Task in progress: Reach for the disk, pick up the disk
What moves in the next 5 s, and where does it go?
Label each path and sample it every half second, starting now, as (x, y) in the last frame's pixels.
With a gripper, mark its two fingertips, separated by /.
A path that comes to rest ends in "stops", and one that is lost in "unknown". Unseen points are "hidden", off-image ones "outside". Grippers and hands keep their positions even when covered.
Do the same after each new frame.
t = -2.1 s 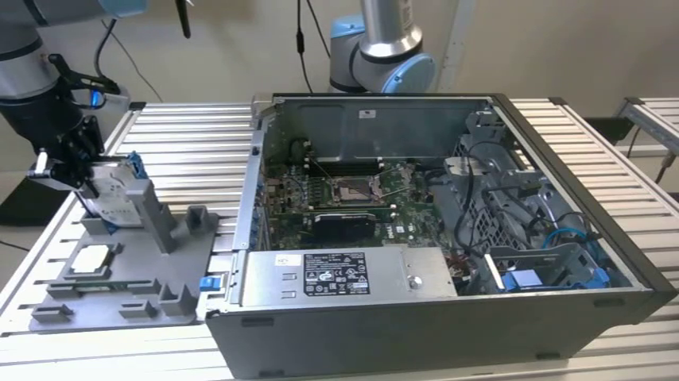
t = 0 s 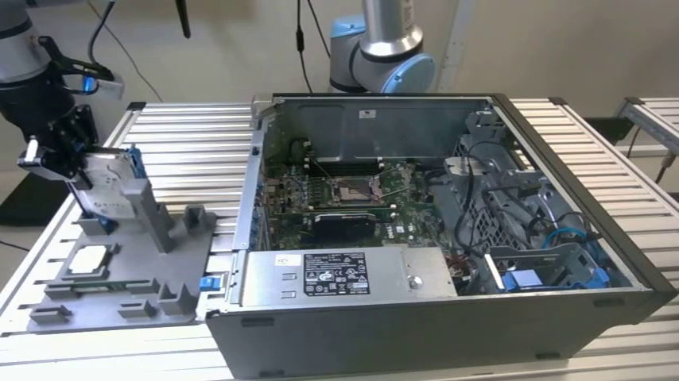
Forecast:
hard disk in blue caddy: (109, 186) (107, 180) (105, 174) (103, 168) (101, 162) (96, 150) (91, 139) (86, 127) (78, 112) (70, 95) (62, 79)
gripper: (92, 190)/(92, 190) (88, 186)/(88, 186) (86, 181)/(86, 181) (84, 175)/(84, 175) (78, 166)/(78, 166) (74, 157)/(74, 157) (67, 146)/(67, 146) (61, 134)/(61, 134) (53, 120)/(53, 120) (42, 104)/(42, 104) (32, 88)/(32, 88)

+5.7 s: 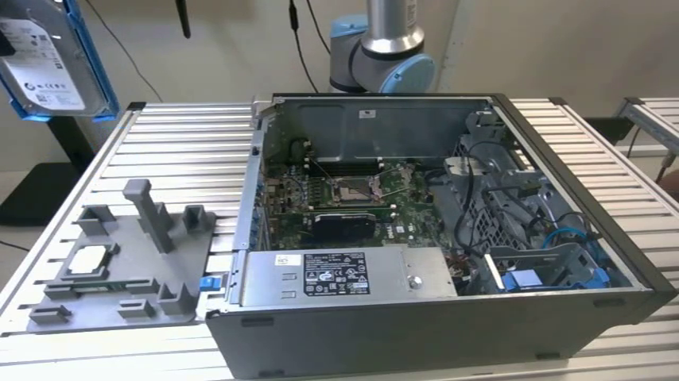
hard disk in blue caddy: (50, 56) (42, 40) (34, 26) (31, 21) (34, 19) (40, 18) (53, 18) (74, 18) (95, 19) (116, 20) (137, 20)
gripper: (15, 62)/(15, 62) (3, 41)/(3, 41) outside outside outside outside (18, 19)/(18, 19) (41, 19)/(41, 19) (64, 19)/(64, 19) (87, 19)/(87, 19) (109, 20)/(109, 20)

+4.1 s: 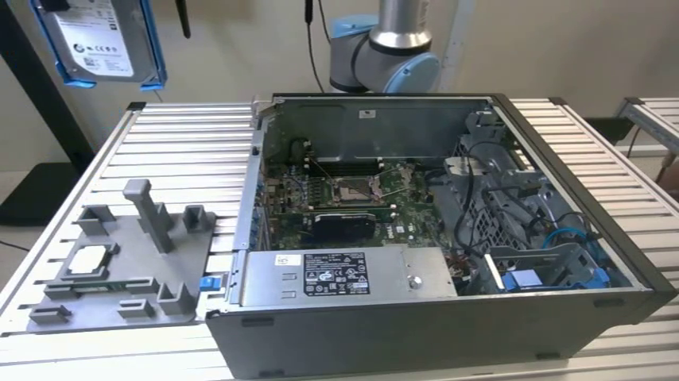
hard disk in blue caddy: (100, 19) (120, 20) (141, 20) (163, 20) (186, 21) (206, 22) (226, 22) (246, 23) (266, 23) (286, 23) (302, 24)
gripper: (69, 19)/(69, 19) (91, 20)/(91, 20) (114, 20)/(114, 20) (136, 20)/(136, 20) (158, 20)/(158, 20) (180, 20)/(180, 20) (203, 21)/(203, 21) (227, 21)/(227, 21) (245, 21)/(245, 21) (258, 22)/(258, 22) (273, 24)/(273, 24)

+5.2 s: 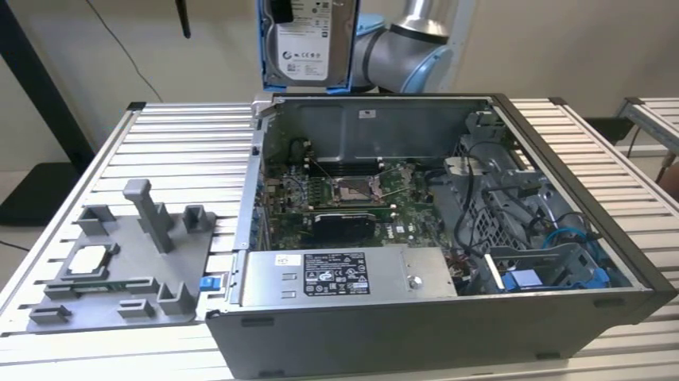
hard disk in blue caddy: (309, 24) (323, 25) (342, 26) (362, 26) (382, 27) (403, 27) (422, 28) (440, 29) (455, 31) (469, 34) (484, 36)
gripper: (280, 24)/(280, 24) (297, 25)/(297, 25) (317, 26)/(317, 26) (337, 26)/(337, 26) (356, 27)/(356, 27) (376, 27)/(376, 27) (395, 27)/(395, 27) (414, 27)/(414, 27) (433, 27)/(433, 27) (452, 28)/(452, 28) (463, 31)/(463, 31)

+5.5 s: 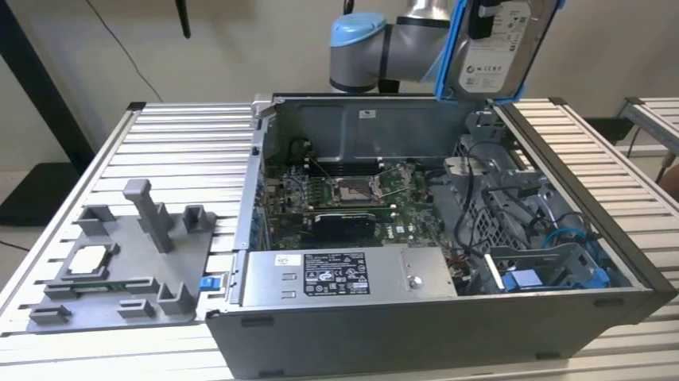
hard disk in blue caddy: (499, 38) (507, 44) (515, 50) (523, 56) (532, 62) (539, 67) (547, 73) (555, 79) (562, 84) (567, 88) (572, 92)
gripper: (473, 35)/(473, 35) (481, 39)/(481, 39) (488, 46)/(488, 46) (495, 53)/(495, 53) (502, 60)/(502, 60) (510, 68)/(510, 68) (519, 76)/(519, 76) (526, 82)/(526, 82) stops

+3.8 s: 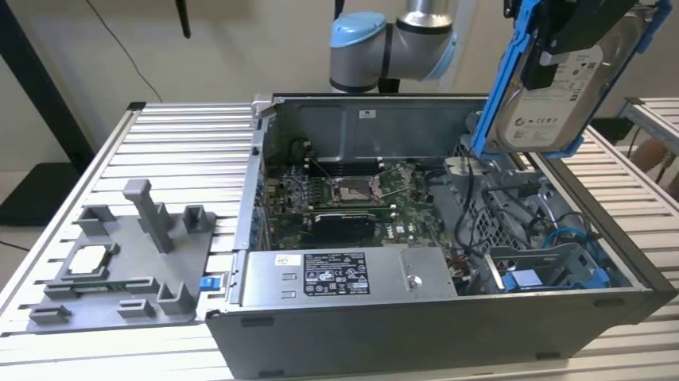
hard disk in blue caddy: (560, 83) (565, 86) (570, 90) (575, 94) (580, 98) (587, 106) (594, 117) (601, 130) (606, 143) (609, 154) (610, 162)
gripper: (526, 82)/(526, 82) (526, 82)/(526, 82) (526, 82)/(526, 82) (531, 84)/(531, 84) (541, 94)/(541, 94) (550, 105)/(550, 105) (558, 117)/(558, 117) (564, 131)/(564, 131) (569, 145)/(569, 145) (573, 157)/(573, 157) (574, 165)/(574, 165)

